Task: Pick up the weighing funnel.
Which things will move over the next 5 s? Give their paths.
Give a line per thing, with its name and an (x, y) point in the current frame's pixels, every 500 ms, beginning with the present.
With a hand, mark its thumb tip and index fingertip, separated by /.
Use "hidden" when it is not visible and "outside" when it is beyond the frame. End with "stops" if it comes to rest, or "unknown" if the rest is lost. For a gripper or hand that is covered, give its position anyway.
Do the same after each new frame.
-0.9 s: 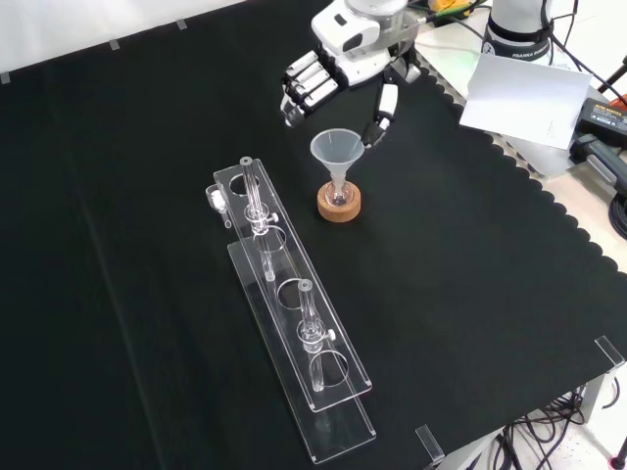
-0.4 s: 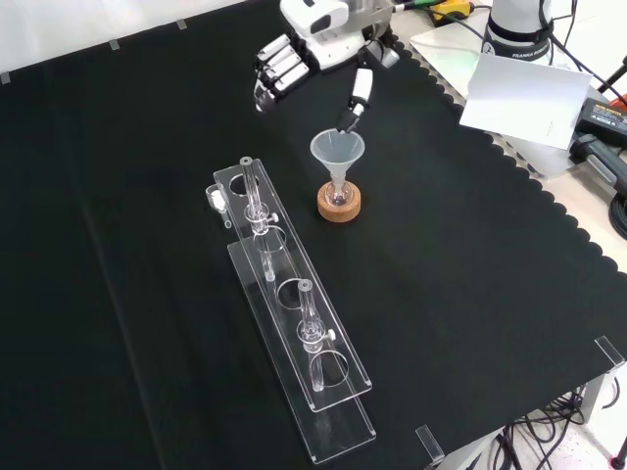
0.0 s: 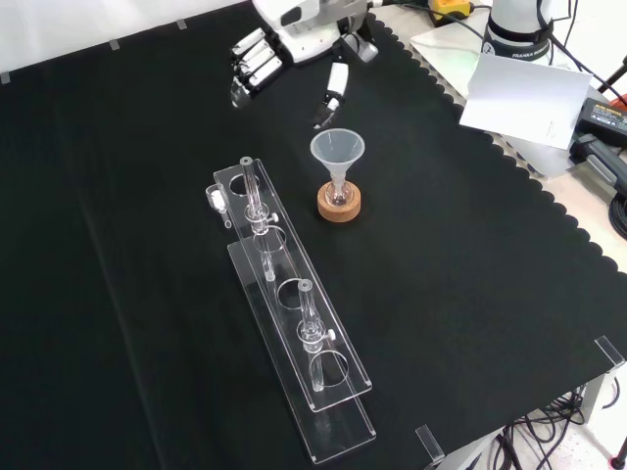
white five-fingered robot hand: (315, 127)/(237, 106) (291, 130)/(217, 113) (278, 141)/(206, 131) (271, 169)/(203, 163) (266, 185)/(201, 182) (261, 193)/(198, 191) (256, 195)/(195, 193) (248, 198)/(192, 195) (244, 199)/(197, 197) (240, 199)/(200, 199) (237, 198)/(200, 200)

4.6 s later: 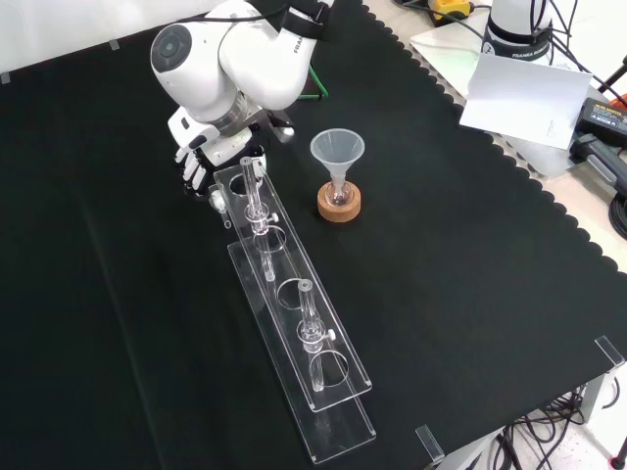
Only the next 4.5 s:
small glass weighing funnel with white powder: (218, 204) (218, 204) (218, 204) (219, 204) (219, 204) (220, 200) (221, 185) (222, 169) (226, 151) (229, 135)
white five-fingered robot hand: (239, 199)/(200, 200) (236, 198)/(200, 201) (234, 198)/(201, 202) (232, 198)/(202, 202) (230, 198)/(204, 202) (229, 196)/(206, 199) (232, 184)/(209, 183) (235, 171)/(212, 166) (239, 156)/(216, 148) (244, 139)/(220, 131)

